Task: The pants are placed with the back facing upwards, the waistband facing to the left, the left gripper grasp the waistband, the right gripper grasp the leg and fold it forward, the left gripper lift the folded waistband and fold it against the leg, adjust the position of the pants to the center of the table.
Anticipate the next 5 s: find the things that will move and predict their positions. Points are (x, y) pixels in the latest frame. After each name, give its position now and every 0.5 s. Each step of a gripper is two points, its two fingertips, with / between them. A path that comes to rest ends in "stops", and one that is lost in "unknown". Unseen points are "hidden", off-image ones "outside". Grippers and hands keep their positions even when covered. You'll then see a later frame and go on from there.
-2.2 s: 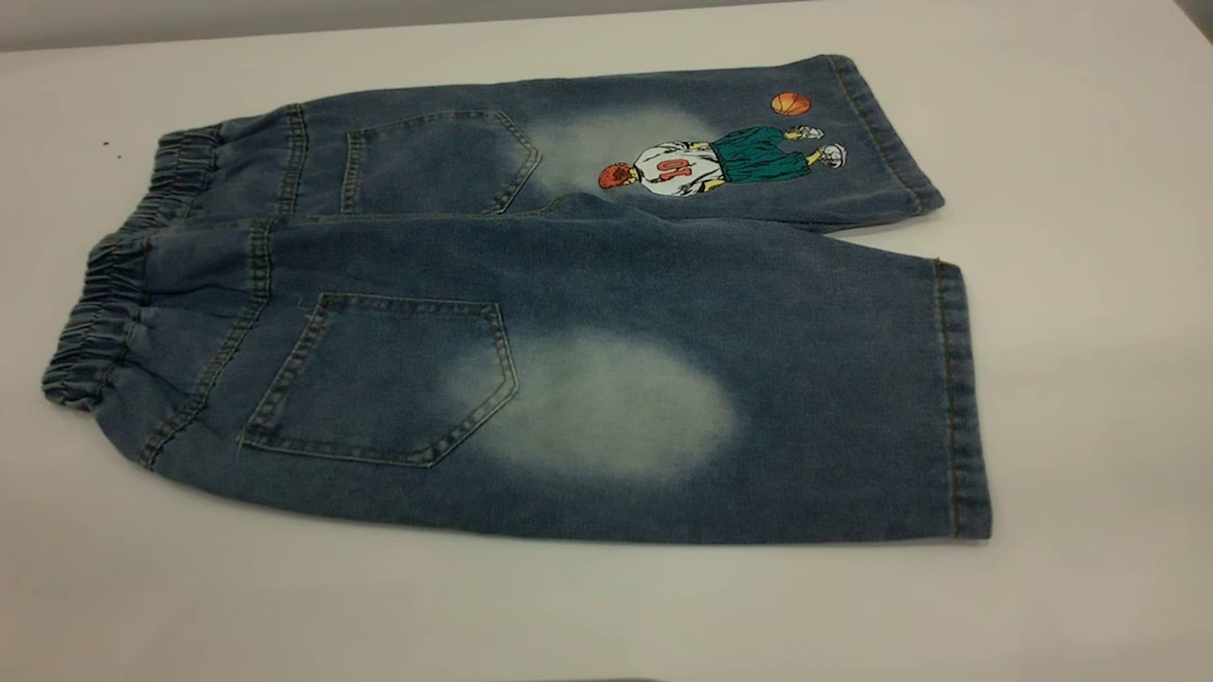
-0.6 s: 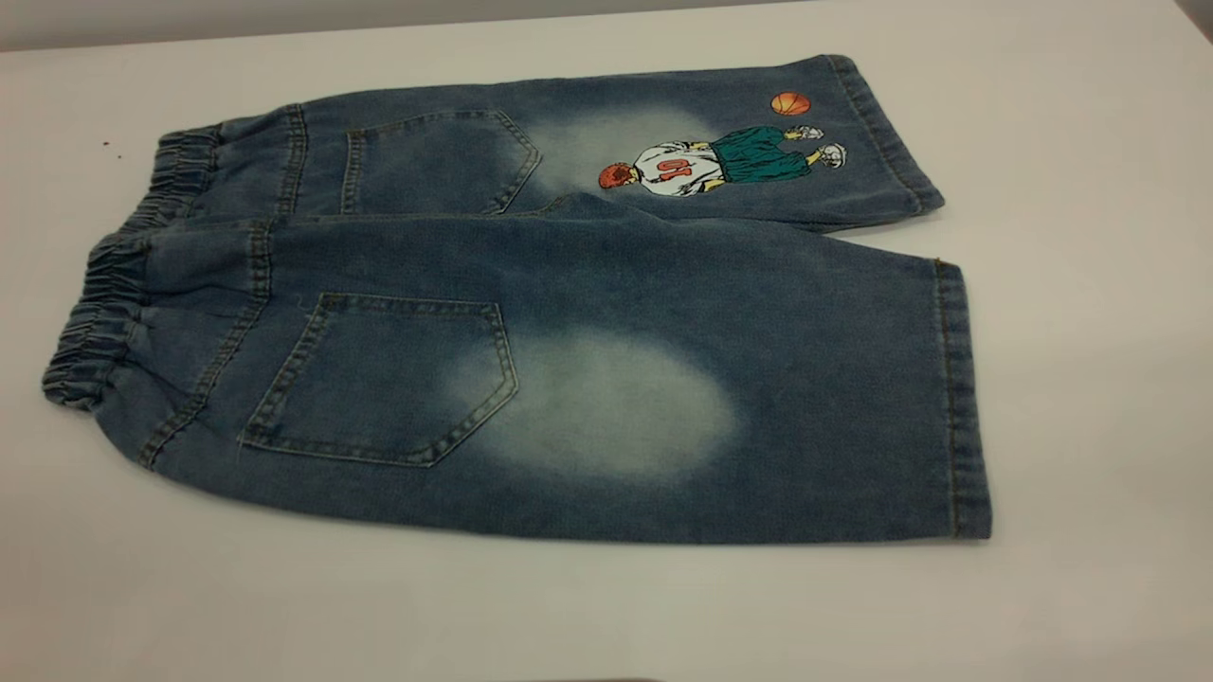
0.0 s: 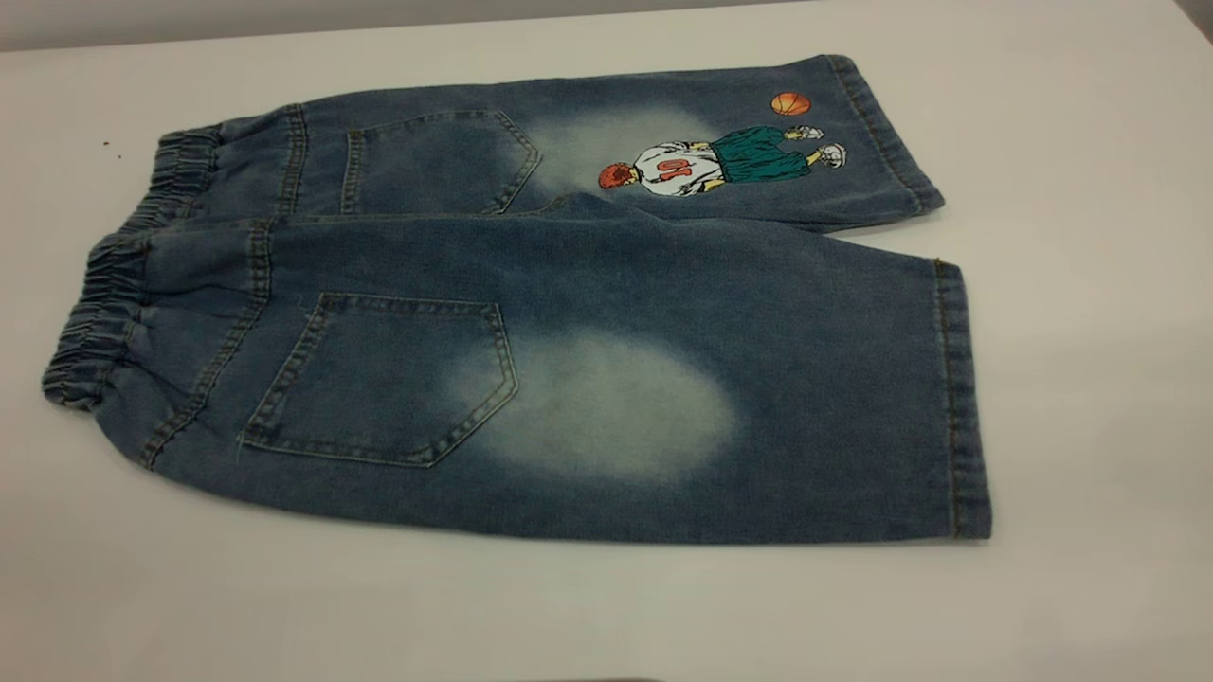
blue denim pants: (533, 309) (533, 309) (533, 309) (533, 309) (533, 309) (533, 309) (533, 309) (552, 306) stops
robot's left gripper: outside outside outside outside/(61, 317) (54, 326)/(139, 296) (86, 376)/(168, 346) (140, 361)/(169, 351) (203, 308)/(217, 304) (182, 239)/(197, 235) stops
robot's right gripper: outside outside outside (1134, 46)/(1211, 77) (1120, 32)/(1197, 65) (1127, 23)/(1206, 55) (1108, 77)/(1184, 112) (995, 413)/(1077, 447) (975, 509)/(1055, 546) (906, 506)/(971, 547) (884, 419)/(936, 448)

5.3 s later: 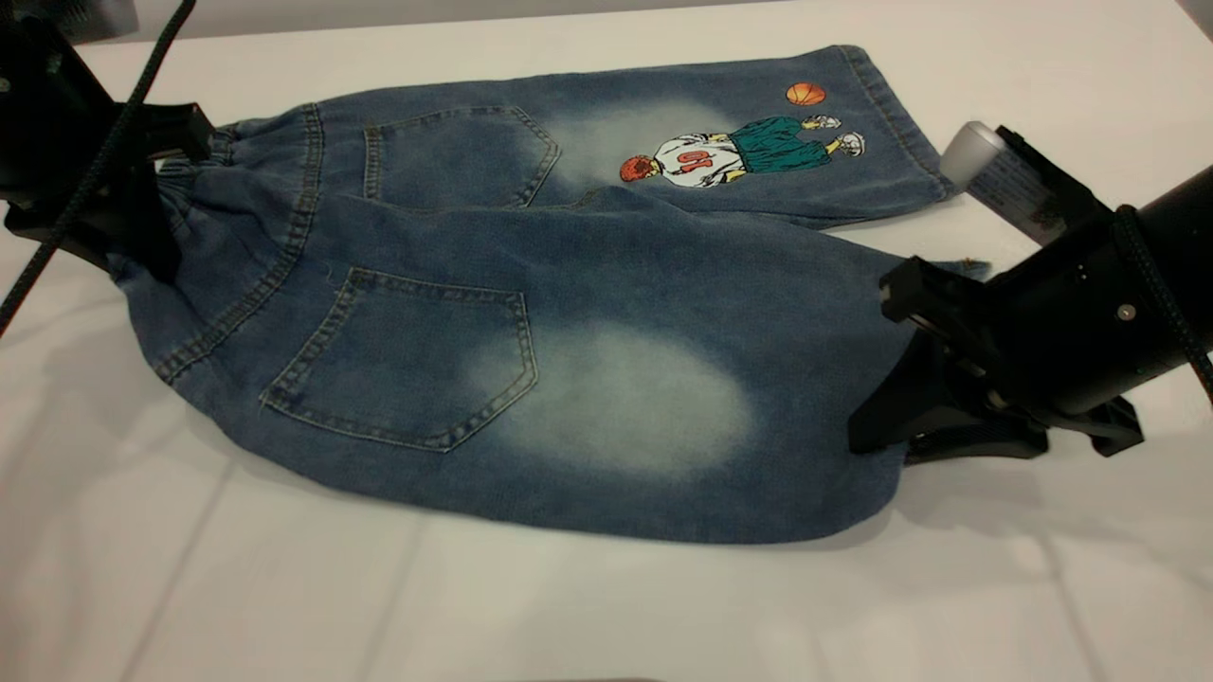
blue denim pants: (555, 297) (495, 319) (525, 278) (530, 207) (553, 187) (547, 156) (544, 143) stops
robot's left gripper: (182, 242)/(197, 239) (153, 306)/(169, 304) (199, 250)/(214, 242) (214, 105)/(223, 90) (248, 235)/(250, 221) (261, 132)/(263, 118) (229, 125)/(230, 112) (231, 147)/(238, 122) (244, 180)/(272, 113) (227, 180)/(266, 118) (218, 77)/(252, 13)
robot's right gripper: (884, 425)/(891, 429) (832, 329)/(835, 332) (858, 33)/(861, 38) outside (802, 26)/(803, 30) (875, 10)/(876, 15) (921, 53)/(922, 58) outside outside/(937, 12) outside outside/(853, 25)

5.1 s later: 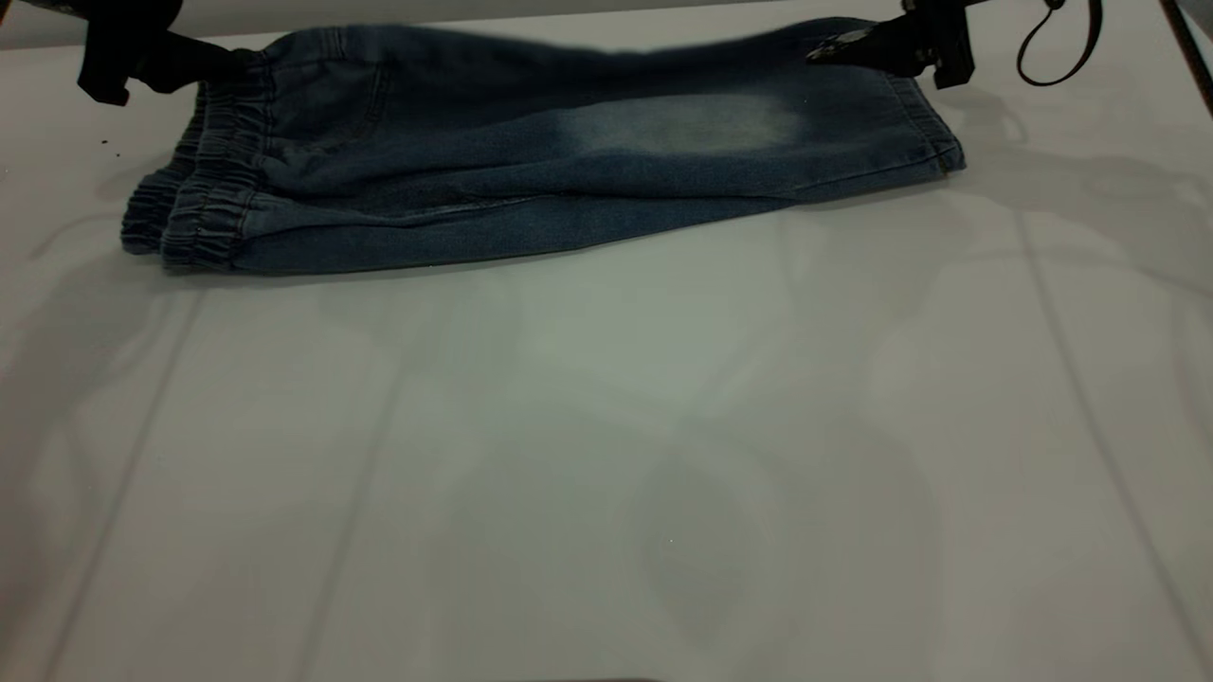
blue denim pants: (538, 144) (538, 143) (538, 141) (538, 140) (538, 140) (546, 138) (561, 134) (540, 137) (505, 146) (497, 153) (536, 159)
robot's left gripper: (215, 74)/(249, 10) (299, 93)/(339, 33) (197, 173)/(263, 136) (108, 186)/(168, 130) (156, 229)/(215, 163) (208, 241)/(249, 169) (216, 216)/(234, 178) (180, 164)/(188, 155) outside outside outside
robot's right gripper: outside/(846, 28) outside/(811, 33) outside/(782, 49) outside/(779, 48) outside/(773, 46) outside/(773, 45) outside/(771, 43) outside/(667, 27) (493, 97)/(548, 144) (409, 138)/(467, 182) outside

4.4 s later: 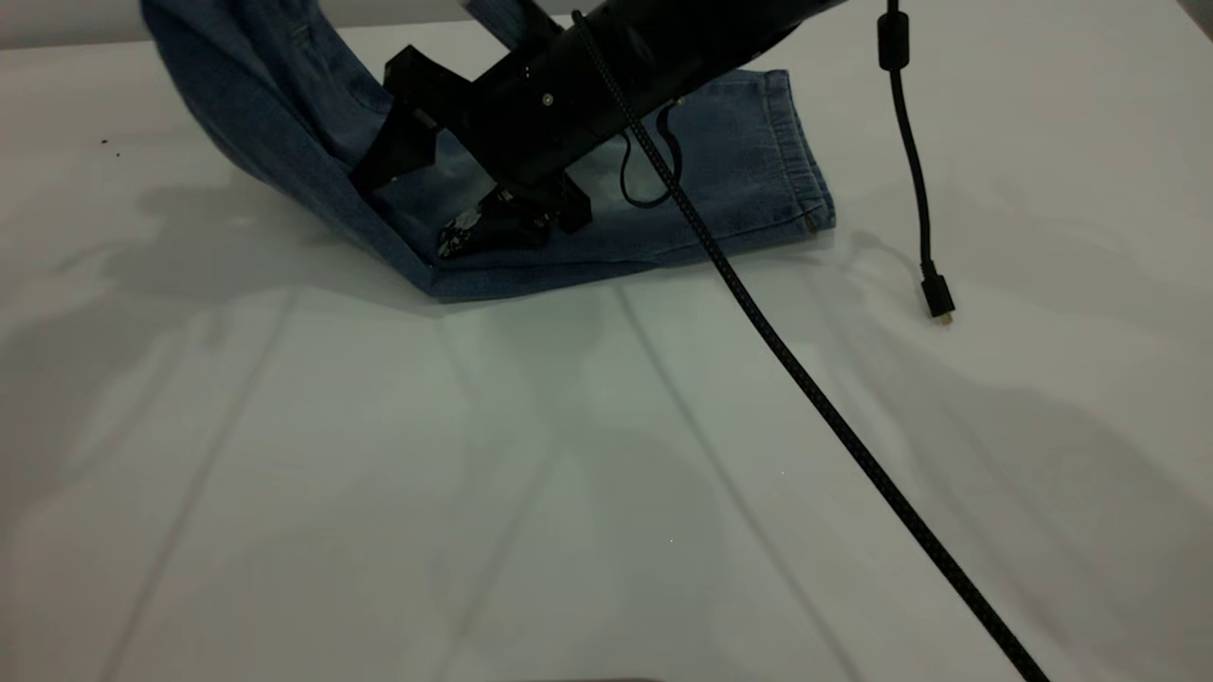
blue denim pants: (489, 152) (528, 158) (570, 172) (595, 179) (604, 181) (606, 182) (606, 182) (607, 182) (612, 184) (639, 211) (644, 214)
robot's left gripper: outside outside outside (670, 84)/(683, 82) outside outside outside outside outside outside outside
robot's right gripper: (401, 165)/(459, 209) outside outside outside outside outside outside (609, 109)/(676, 92) (656, 192)/(718, 170) (650, 247)/(719, 234) outside

